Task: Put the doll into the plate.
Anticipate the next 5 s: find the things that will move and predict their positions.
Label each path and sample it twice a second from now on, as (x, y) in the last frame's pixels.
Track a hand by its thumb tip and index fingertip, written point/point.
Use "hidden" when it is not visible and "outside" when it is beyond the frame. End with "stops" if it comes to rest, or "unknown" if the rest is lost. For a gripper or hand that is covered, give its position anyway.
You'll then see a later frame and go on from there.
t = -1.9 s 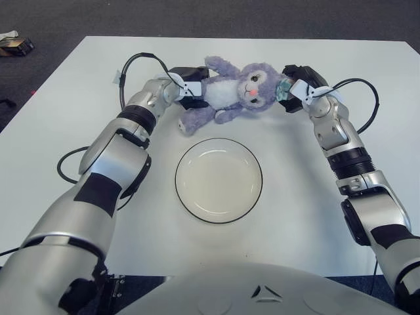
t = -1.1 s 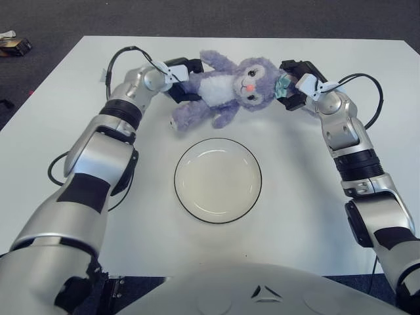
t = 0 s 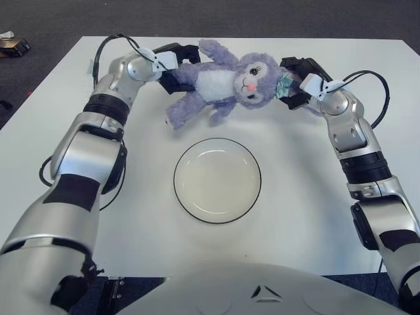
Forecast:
purple plush rabbit doll: (232, 85) (232, 81) (231, 86) (231, 90) (231, 100) (229, 110) (229, 126) (232, 143) (236, 159) (240, 160) (243, 161)
left robot hand: (194, 89)/(198, 64) (190, 80)/(196, 54) (186, 82)/(195, 57) (181, 85)/(192, 60) (175, 92)/(191, 67) (170, 99)/(188, 75) (165, 115)/(187, 91) (166, 132)/(189, 109) (168, 150)/(192, 127) (167, 152)/(194, 129) (166, 154)/(197, 131)
right robot hand: (280, 98)/(281, 66) (283, 97)/(283, 62) (284, 104)/(283, 67) (287, 109)/(284, 69) (289, 118)/(284, 76) (288, 129)/(283, 87) (291, 143)/(282, 100) (294, 152)/(283, 111) (297, 160)/(284, 121) (297, 161)/(286, 121) (297, 162)/(288, 122)

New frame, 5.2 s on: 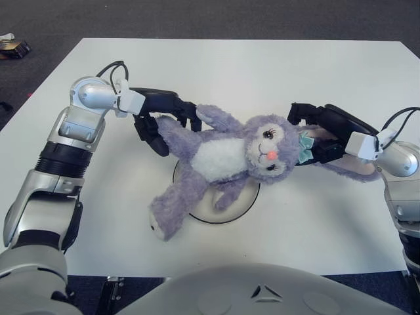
left robot hand: (165, 155)/(198, 131) (160, 151)/(204, 122) (148, 130)/(201, 96) (142, 109)/(192, 72) (142, 95)/(184, 53) (141, 80)/(175, 33) (147, 73)/(174, 32) (153, 66)/(172, 30) (161, 68)/(175, 53) (162, 75)/(174, 67) (167, 84)/(178, 76)
right robot hand: (297, 163)/(289, 122) (300, 159)/(283, 119) (317, 144)/(290, 101) (334, 131)/(302, 87) (346, 122)/(312, 80) (357, 112)/(322, 73) (352, 105)/(330, 71) (347, 97)/(337, 68) (347, 97)/(338, 77) (349, 98)/(339, 89) (344, 99)/(334, 94)

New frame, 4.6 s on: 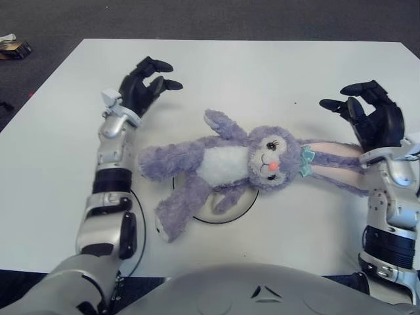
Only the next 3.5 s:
purple plush rabbit doll: (245, 168) (246, 167) (246, 166) (247, 164) (248, 162) (248, 161) stops
left robot hand: (162, 77)/(173, 69) (169, 85)/(179, 77) (175, 94)/(185, 86) (177, 98)/(187, 90) (178, 99)/(189, 93) stops
right robot hand: (349, 98)/(340, 91) (343, 99)/(333, 95) (337, 100)/(326, 98) (335, 100)/(323, 98) (337, 101)/(323, 100) (336, 101)/(322, 100) (331, 103)/(319, 102) (320, 110)/(314, 107)

